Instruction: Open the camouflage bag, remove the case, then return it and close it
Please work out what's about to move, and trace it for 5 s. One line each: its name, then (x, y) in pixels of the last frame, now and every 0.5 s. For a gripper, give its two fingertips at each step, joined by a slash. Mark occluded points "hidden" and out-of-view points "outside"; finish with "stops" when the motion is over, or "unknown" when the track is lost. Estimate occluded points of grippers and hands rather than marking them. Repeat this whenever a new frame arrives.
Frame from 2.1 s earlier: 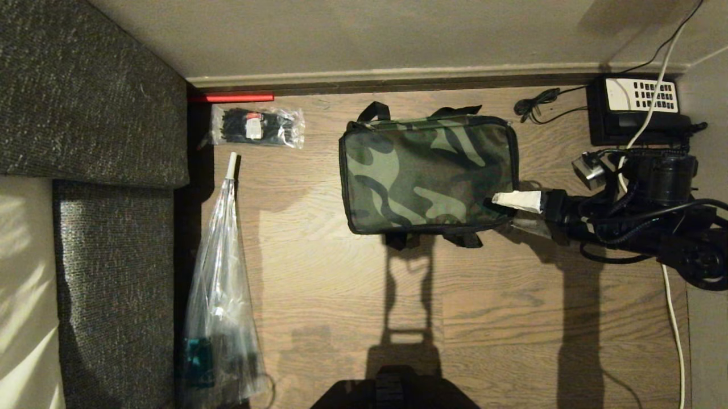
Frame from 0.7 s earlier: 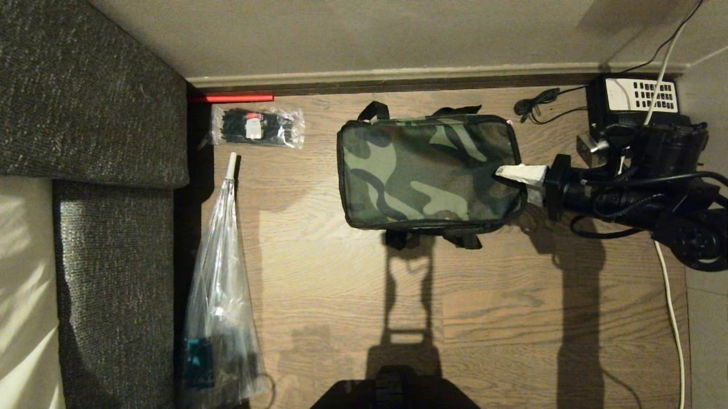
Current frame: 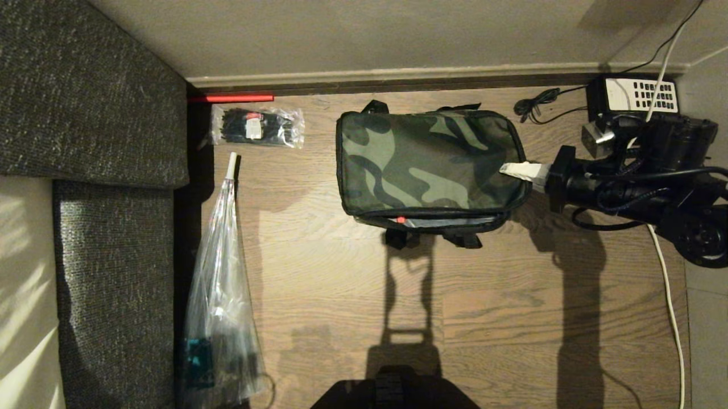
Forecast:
camouflage bag with red lining: (431, 172) (432, 167) (433, 167) (434, 167) (435, 162) (435, 156) (437, 118) stops
robot's right gripper: (500, 174)/(501, 175) (505, 150)/(505, 152) (508, 138)/(509, 143) (519, 97)/(514, 132) (535, 54)/(518, 111) (544, 31)/(523, 96) (557, 13)/(533, 81) (553, 25)/(531, 91) (550, 73)/(541, 101) (560, 200)/(560, 201) (656, 354)/(656, 354)

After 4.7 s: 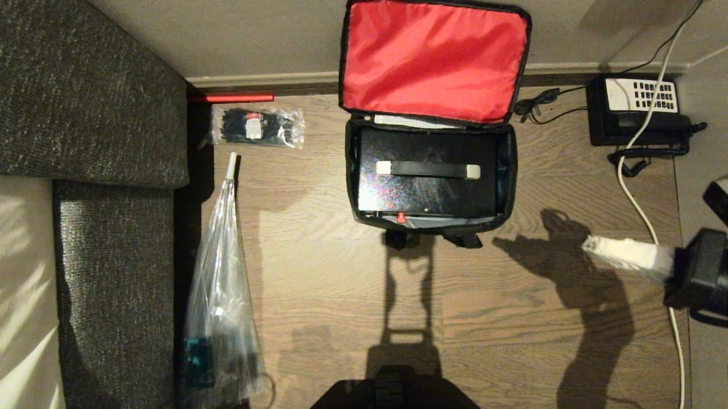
robot's right gripper: (582, 248)/(582, 249) outside outside outside outside outside outside outside outside outside outside

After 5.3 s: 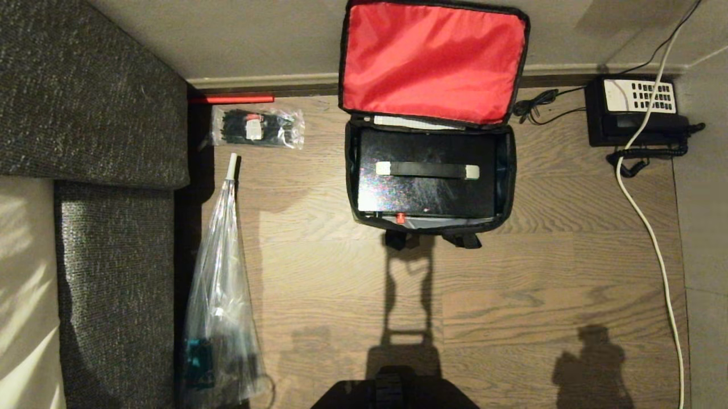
robot's right gripper: outside outside (565, 255)/(566, 255) (477, 209)/(479, 209) (454, 209)/(454, 209) (452, 212)/(453, 212) (436, 215)/(459, 202) (434, 212)/(472, 180) (455, 227)/(497, 187) (441, 225)/(476, 177) (439, 212)/(466, 164)

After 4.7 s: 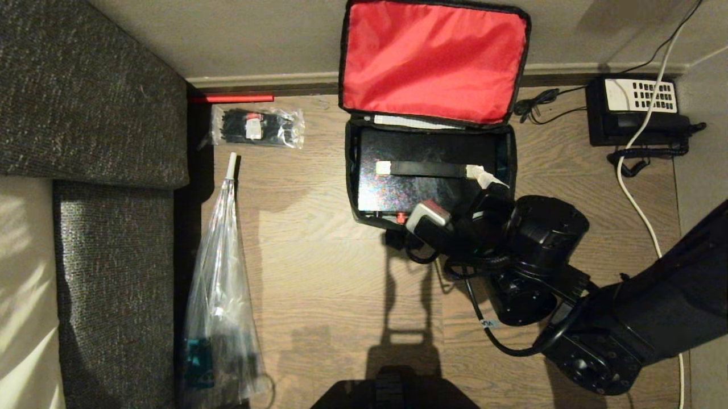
camouflage bag with red lining: (433, 119) (433, 119) (433, 119) (433, 119) (432, 119) (432, 119) (431, 118) (431, 119) (431, 119) (437, 114) (444, 109)
robot's right gripper: (441, 223)/(468, 173) (439, 201)/(468, 155) (439, 184)/(467, 141) (435, 185)/(464, 144) (436, 183)/(463, 144) (440, 178)/(467, 142) (437, 179)/(458, 150) (440, 180)/(442, 177) (440, 179)/(443, 176) (448, 159)/(450, 156) (445, 136)/(448, 132)

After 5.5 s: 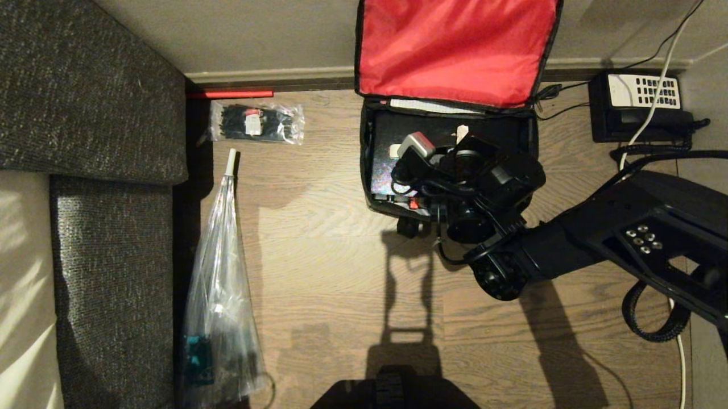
camouflage bag with red lining: (453, 101) (451, 98) (445, 103) (430, 130) (422, 146) (419, 155) stops
black case with handle: (445, 159) (441, 157) (431, 160) (422, 179) (416, 185) stops
robot's right gripper: (450, 126)/(453, 122) (448, 124)/(452, 120) (439, 129)/(443, 125) (426, 153)/(429, 149) (419, 171)/(426, 161) (414, 210)/(434, 180) (445, 217)/(464, 186) (622, 189)/(624, 188) outside outside outside

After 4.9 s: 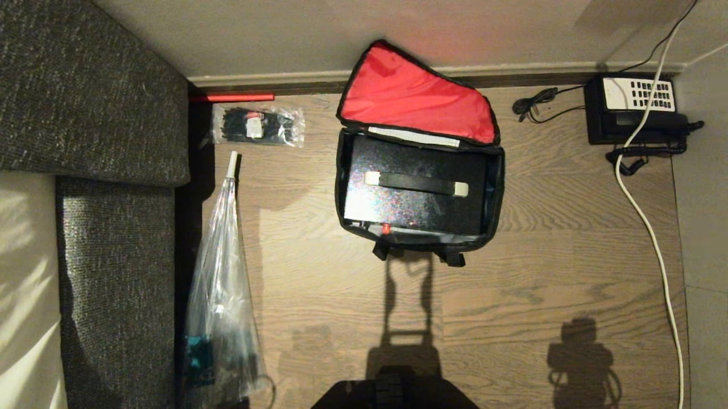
camouflage bag with red lining: (419, 155) (419, 155) (416, 166) (413, 178) (409, 194) (408, 200) stops
black case with handle: (416, 185) (416, 185) (414, 193) (411, 202) (408, 215) (407, 220) stops
robot's right gripper: outside outside outside outside outside outside outside outside (662, 287)/(663, 287) (451, 221)/(452, 221) (418, 242)/(438, 231)

